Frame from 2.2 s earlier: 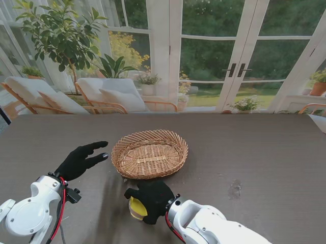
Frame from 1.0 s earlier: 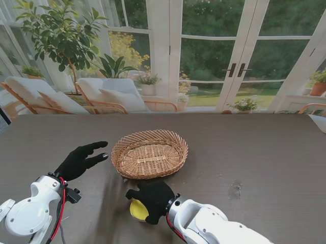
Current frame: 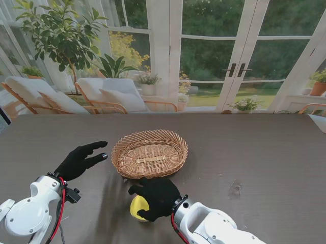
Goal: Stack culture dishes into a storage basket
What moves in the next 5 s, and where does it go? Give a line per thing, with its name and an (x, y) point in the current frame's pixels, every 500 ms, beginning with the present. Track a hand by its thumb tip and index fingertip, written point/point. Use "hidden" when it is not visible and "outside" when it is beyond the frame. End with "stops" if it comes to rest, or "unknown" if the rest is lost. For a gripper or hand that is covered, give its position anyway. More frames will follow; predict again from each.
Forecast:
left hand: (107, 156)/(107, 143) (107, 156)/(107, 143) (108, 156)/(108, 144) (111, 156)/(112, 145) (114, 157)/(115, 145) (116, 157)/(116, 146) (124, 163)/(125, 151) (135, 184)/(140, 167) (142, 193)/(149, 181) (147, 203)/(157, 191) (149, 211)/(160, 194)
right hand: (138, 213)/(130, 193) (139, 201)/(133, 178) (149, 178)/(148, 153) (165, 158)/(168, 137) (167, 163)/(169, 142) (161, 176)/(160, 154) (160, 178)/(158, 156) (166, 165)/(167, 144) (173, 156)/(177, 137) (178, 156)/(182, 138) (179, 157)/(182, 140)

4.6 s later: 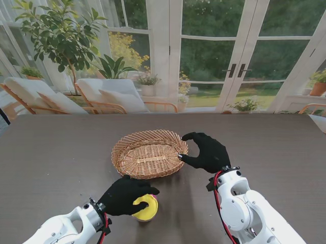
left hand: (148, 205)/(159, 192) (149, 213)/(160, 194) (151, 220)/(161, 197) (151, 224)/(163, 198) (151, 226)/(164, 199) (151, 227)/(164, 199) (151, 227)/(164, 200) (151, 226)/(164, 199) (151, 225)/(164, 199) (151, 224)/(164, 199) (150, 226)/(164, 202)
right hand: (179, 156)/(182, 139) (179, 157)/(182, 140) (180, 159)/(182, 142) (180, 160)/(182, 142) (180, 160)/(182, 143) (180, 161)/(182, 144) (180, 162)/(182, 145) (179, 163)/(182, 146) stops

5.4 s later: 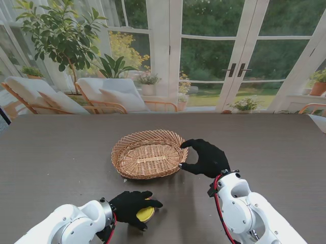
left hand: (146, 229)/(162, 206) (144, 226)/(162, 205) (141, 224)/(161, 204) (141, 224)/(160, 205) (142, 223)/(159, 206) (143, 224)/(156, 207) (143, 224)/(156, 207) (144, 225)/(156, 208) (144, 225)/(155, 208) stops

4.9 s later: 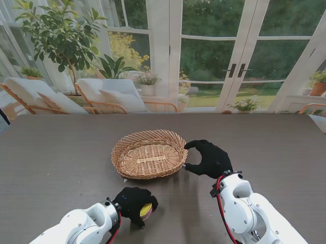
yellow culture dish: (139, 204) (132, 205) (129, 203) (129, 194) (129, 176) (131, 156) (132, 143) (136, 139) (142, 142) (144, 145) (145, 147)
pink culture dish: (140, 208) (133, 209) (131, 208) (131, 199) (132, 181) (134, 161) (134, 148) (138, 144) (143, 147) (145, 151) (146, 153)
left hand: (143, 227)/(154, 209) (138, 227)/(148, 210) (136, 225)/(146, 206) (137, 215)/(146, 195) (139, 196)/(147, 176) (140, 176)/(148, 158) (140, 162)/(148, 147) (144, 158)/(151, 144) (149, 159)/(156, 146) (151, 163)/(158, 150) (152, 165)/(159, 153)
right hand: (183, 166)/(184, 148) (183, 166)/(185, 148) (184, 166)/(185, 147) (184, 166)/(186, 147) (185, 165)/(187, 147) (188, 164)/(190, 146) (189, 164)/(191, 146) (191, 163)/(193, 146) stops

